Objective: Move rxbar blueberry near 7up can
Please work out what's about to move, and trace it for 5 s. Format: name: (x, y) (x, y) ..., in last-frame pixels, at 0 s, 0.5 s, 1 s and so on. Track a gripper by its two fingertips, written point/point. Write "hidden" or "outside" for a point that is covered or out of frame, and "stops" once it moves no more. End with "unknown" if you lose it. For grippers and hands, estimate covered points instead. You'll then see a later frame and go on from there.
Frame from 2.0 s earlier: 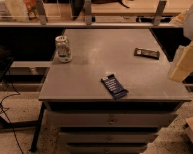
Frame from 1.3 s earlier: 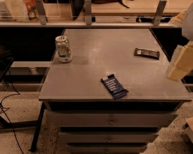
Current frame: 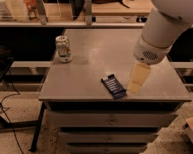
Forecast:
robot gripper: (131, 92)/(138, 49) (125, 97)/(134, 56) (119, 98)/(130, 61) (115, 99)/(127, 63) (111, 99)/(125, 65) (107, 100)/(123, 68) (103, 100)/(121, 71) (101, 99)/(123, 70) (99, 98)/(125, 70) (98, 97)/(126, 71) (100, 96)/(125, 73)

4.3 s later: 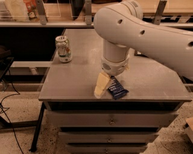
dark blue RXBAR blueberry bar: (115, 87) (115, 87) (115, 87) (115, 87) (115, 87) (115, 86) (118, 84) (118, 84) (116, 81) (111, 72) (103, 67)
robot gripper: (98, 97)/(126, 70) (100, 96)/(125, 72) (102, 96)/(124, 75) (103, 95)/(124, 77) (104, 93)/(123, 77) (107, 91)/(121, 78) (112, 86)/(118, 79) (112, 86)/(118, 79) (111, 83)/(116, 75) (106, 74)/(112, 66) (97, 69)/(103, 62)

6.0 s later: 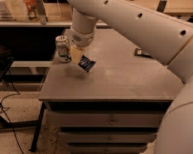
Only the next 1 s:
dark blue RXBAR blueberry bar: (82, 61) (78, 60) (76, 59)
robot gripper: (77, 63)/(82, 56) (73, 62)/(78, 55) (71, 61)/(77, 54)

